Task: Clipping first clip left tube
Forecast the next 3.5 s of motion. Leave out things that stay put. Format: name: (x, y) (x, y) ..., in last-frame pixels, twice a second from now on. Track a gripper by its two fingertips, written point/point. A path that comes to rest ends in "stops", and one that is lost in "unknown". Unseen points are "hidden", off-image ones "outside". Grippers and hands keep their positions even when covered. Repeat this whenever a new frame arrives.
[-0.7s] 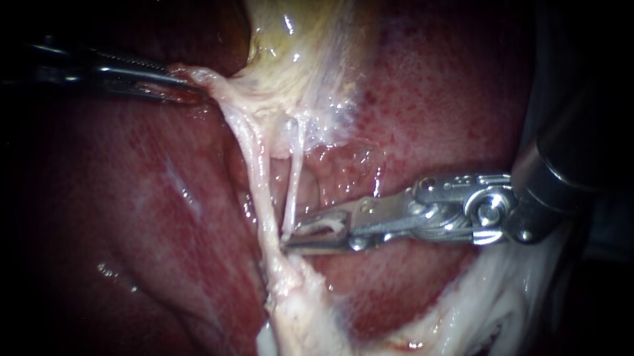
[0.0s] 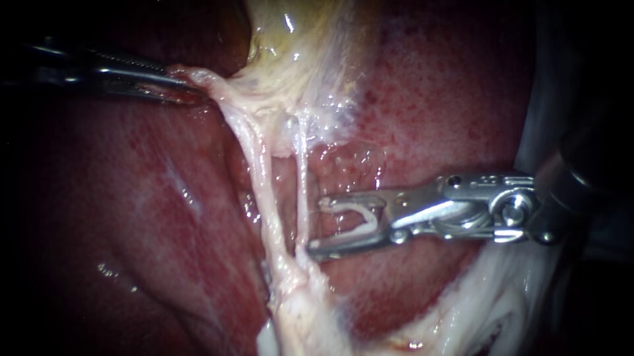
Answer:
white surgical clip: (347, 223) (330, 236) (316, 245) (312, 242) (299, 252) (282, 265) (269, 276) (255, 287)
right gripper: (320, 204)/(308, 252) (301, 216)/(289, 268) (285, 226)/(272, 280) (283, 222)/(273, 273) (273, 230)/(263, 281) (256, 245)/(247, 297) (239, 257)/(234, 308) (222, 269)/(220, 320)

